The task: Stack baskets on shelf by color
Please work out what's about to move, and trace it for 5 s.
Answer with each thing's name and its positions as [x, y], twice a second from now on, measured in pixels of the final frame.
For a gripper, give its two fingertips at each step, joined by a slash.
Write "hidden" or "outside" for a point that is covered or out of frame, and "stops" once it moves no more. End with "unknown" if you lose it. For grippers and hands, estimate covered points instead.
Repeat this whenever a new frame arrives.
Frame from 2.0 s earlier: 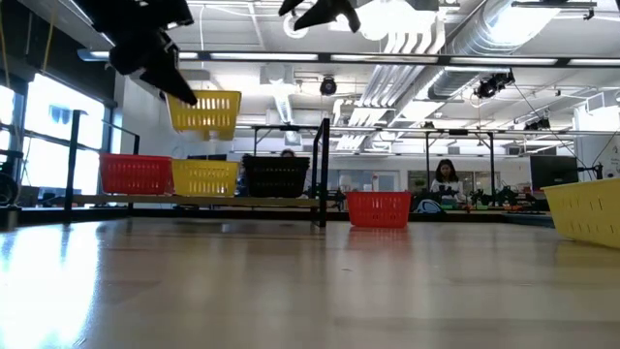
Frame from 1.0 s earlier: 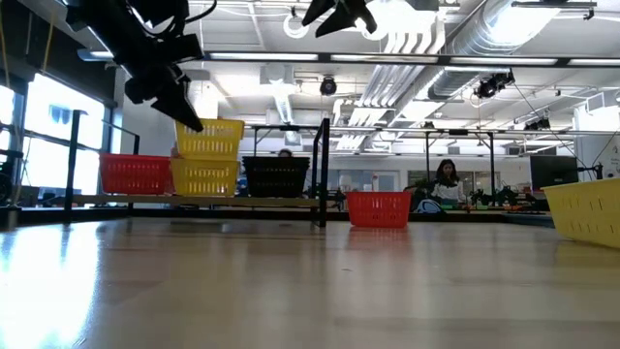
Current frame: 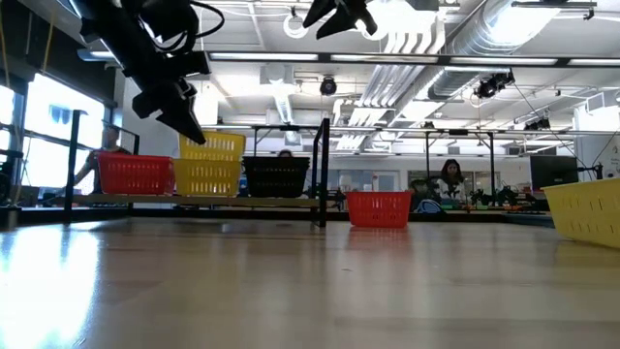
yellow plastic basket: [212, 151] [209, 164] [207, 172] stops
red plastic basket: [379, 208] [379, 208] [379, 208] [379, 208] [379, 208] [379, 208] [379, 208] [379, 208] [387, 208] [397, 192] [397, 154]
robot's left gripper: [204, 142]/[203, 142] [205, 141]/[203, 143] [212, 118]/[212, 119] [223, 91]/[225, 89] [224, 88]/[226, 86] [224, 88]/[226, 86] [225, 87]/[227, 85] [225, 87]/[227, 85] [225, 87]/[227, 85] [225, 87]/[227, 85] [229, 79]/[230, 75]
robot's right gripper: [304, 27]/[314, 36] [304, 27]/[314, 36] [310, 28]/[321, 37] [357, 78]/[370, 84] [391, 123]/[405, 124] [428, 145]/[440, 141] [406, 174]/[420, 175] [401, 197]/[417, 199] [410, 210]/[417, 211] [414, 204]/[414, 204] [417, 150]/[417, 150]

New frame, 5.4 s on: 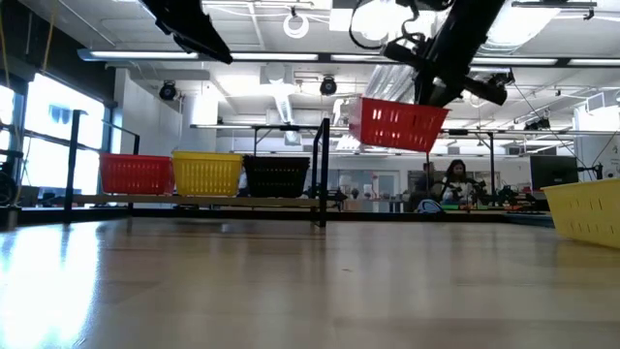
red plastic basket: [397, 123] [384, 83] [348, 45] [326, 43] [284, 90] [240, 90] [238, 92] [222, 96] [220, 99] [220, 101] [221, 108]
robot's left gripper: [231, 62]/[228, 55] [231, 38]/[223, 28] [232, 22]/[223, 10] [227, 18]/[217, 6] [217, 12]/[204, 1] [221, 35]/[207, 29] [228, 82]/[215, 85] [219, 104]/[210, 108] [211, 106]/[211, 106] stops
robot's right gripper: [412, 129]/[412, 129] [400, 101]/[400, 101] [373, 71]/[373, 71] [351, 58]/[351, 58] [314, 88]/[314, 88] [281, 95]/[281, 95] [278, 94]/[278, 94] [267, 87]/[267, 87] [266, 88]/[266, 88] [265, 92]/[265, 92] [259, 93]/[269, 100]

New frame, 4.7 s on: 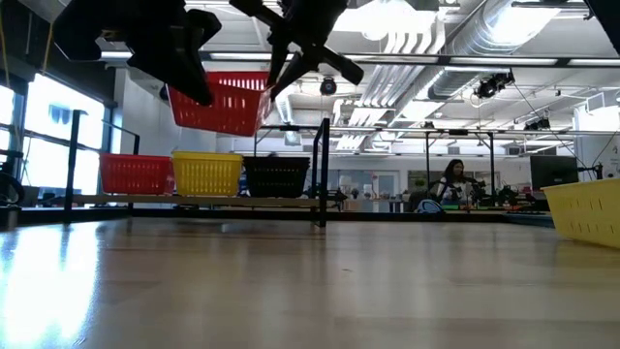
red plastic basket: [220, 102] [221, 113] [221, 109] [219, 94] [206, 97] [181, 106] [159, 115] [141, 125] [143, 135] [147, 142] [149, 145]
robot's left gripper: [210, 105]/[210, 105] [209, 106]/[209, 106] [210, 109]/[210, 109] [212, 79]/[212, 79] [207, 81]/[207, 81] [180, 99]/[180, 99] [153, 113]/[153, 113] [139, 117]/[139, 117] [140, 126]/[140, 126] [145, 136]/[145, 136] [147, 141]/[147, 141]
robot's right gripper: [264, 94]/[264, 94] [255, 93]/[273, 105] [266, 72]/[284, 84] [293, 45]/[310, 56] [334, 19]/[348, 28] [357, 34]/[371, 40] [359, 39]/[373, 44] stops

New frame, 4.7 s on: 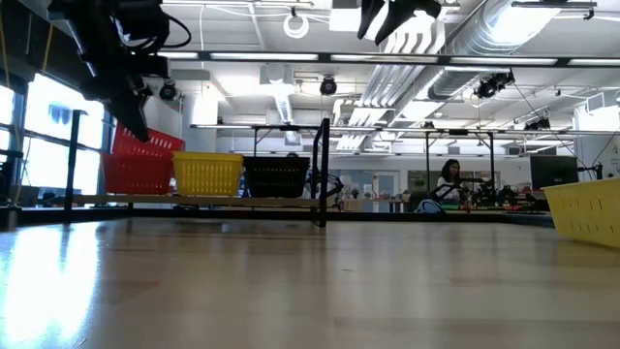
red plastic basket: [148, 144] [149, 145] [152, 145] [154, 145] [153, 151] [149, 161] [145, 170] stops
robot's left gripper: [146, 140]/[146, 140] [147, 141]/[147, 141] [155, 138]/[155, 138] [154, 138]/[154, 138] [153, 138]/[153, 139] [155, 138]/[156, 138] [169, 128]/[172, 128] [177, 134]/[181, 134] [174, 145]/[178, 146] [161, 157]/[162, 159] [144, 156]/[144, 159]

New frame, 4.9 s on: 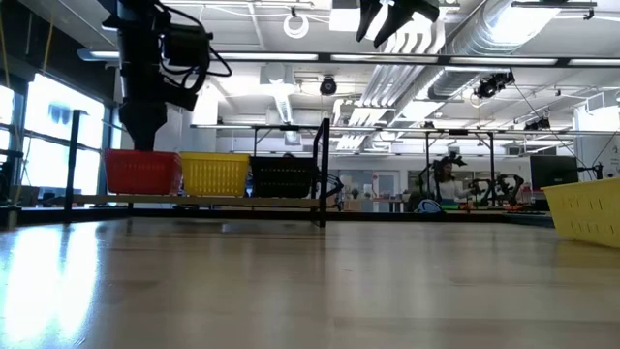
robot's left gripper: [148, 156]/[148, 159] [167, 136]/[169, 138] [166, 151]/[166, 154] [151, 157]/[150, 160] [147, 157]/[145, 160] [139, 158]/[134, 160] [131, 156]/[129, 157] [123, 156]/[120, 156] [123, 156]/[120, 156] [123, 155]/[115, 156] [129, 147]/[119, 148]

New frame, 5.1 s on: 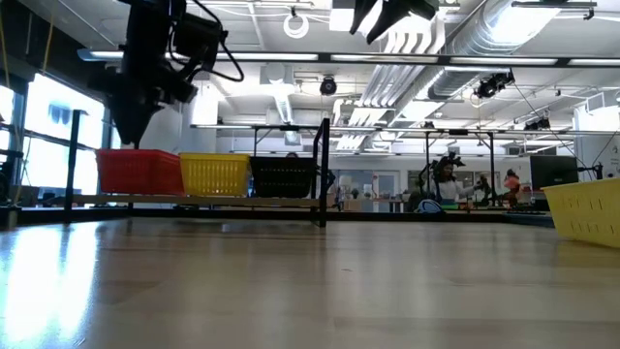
yellow plastic basket: [603, 211] [603, 211] [603, 211] [603, 211] [603, 211] [603, 211] [603, 211] [603, 211] [596, 212] [560, 170] [463, 119]
robot's left gripper: [133, 141]/[125, 143] [146, 126]/[141, 124] [175, 103]/[171, 99] [192, 92]/[187, 87] [196, 91]/[192, 85] [197, 95]/[194, 90] [196, 95]/[194, 89] [193, 89]/[191, 82] [188, 83]/[185, 75] [185, 79]/[180, 70] [189, 80]/[185, 73]
robot's right gripper: [352, 35]/[365, 43] [360, 21]/[374, 32] [406, 25]/[424, 33] [423, 37]/[443, 43] [480, 63]/[493, 66] [599, 81]/outside outside outside outside outside [505, 117]/[505, 117]

